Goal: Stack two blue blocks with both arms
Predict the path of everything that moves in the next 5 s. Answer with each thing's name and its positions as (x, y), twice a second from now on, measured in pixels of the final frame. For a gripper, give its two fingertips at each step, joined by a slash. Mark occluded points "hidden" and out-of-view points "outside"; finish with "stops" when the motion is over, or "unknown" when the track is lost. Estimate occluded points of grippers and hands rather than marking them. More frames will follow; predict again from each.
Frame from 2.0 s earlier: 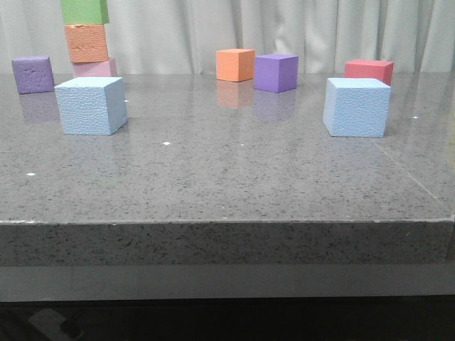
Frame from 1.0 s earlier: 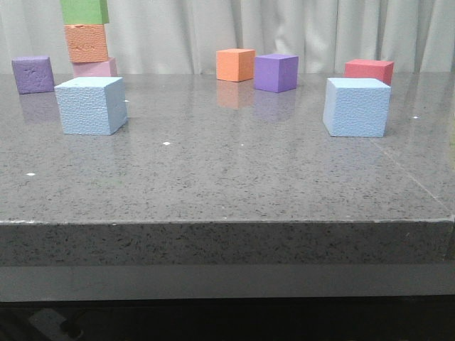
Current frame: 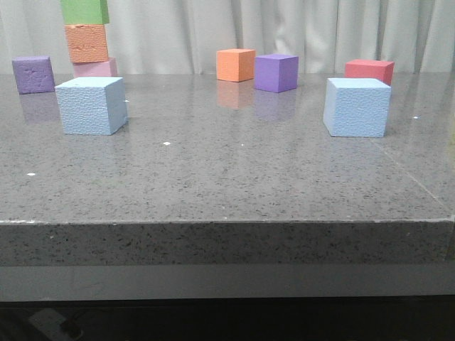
robot's right gripper: outside outside outside outside outside outside (402, 10)/outside (334, 26)/(391, 26) (335, 69)/(388, 73) (325, 97)/(372, 101) (332, 98)/(372, 101)

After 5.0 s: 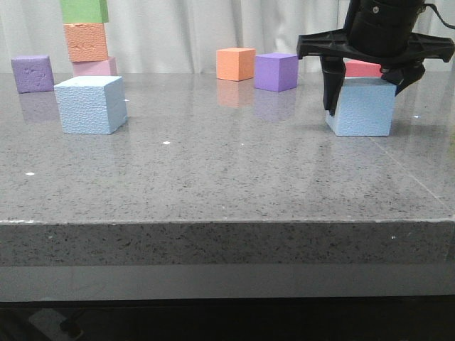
light blue foam block: (361, 107) (278, 94) (245, 103) (252, 107) stops
robot's left gripper: outside outside outside outside outside outside outside outside outside outside outside/(44, 4)
robot's right gripper: (332, 98)/(372, 101) (246, 59)/(286, 63) (223, 91)/(261, 95) (227, 87)/(274, 90) outside outside outside stops

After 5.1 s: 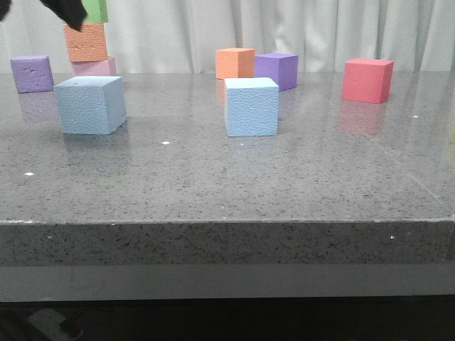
light blue foam block: (91, 105) (91, 105) (91, 105) (90, 104) (169, 24) (216, 18) (232, 14) (245, 38) (240, 40) (244, 45) (246, 51)
robot's left gripper: (10, 12)/(64, 21) (68, 68)/(114, 72) (75, 96)/(119, 100) (80, 103)/(114, 107) (166, 31)/(185, 31) (231, 8)/(242, 17) (235, 3)/(247, 15) (249, 34)/(260, 47) (244, 35)/(252, 50) (247, 40)/(255, 56) (252, 49)/(259, 65)

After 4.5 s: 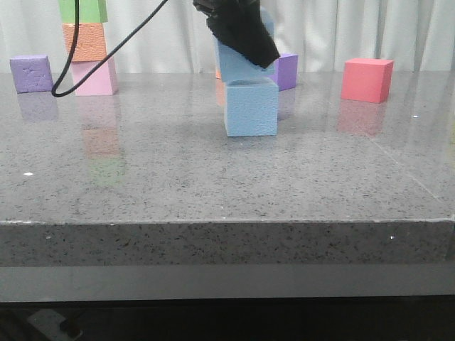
light blue foam block: (244, 45) (246, 51) (247, 56) stops
robot's left gripper: (247, 40)/(255, 56) (252, 49)/(259, 65) (253, 49)/(262, 70) outside outside outside outside outside outside outside outside

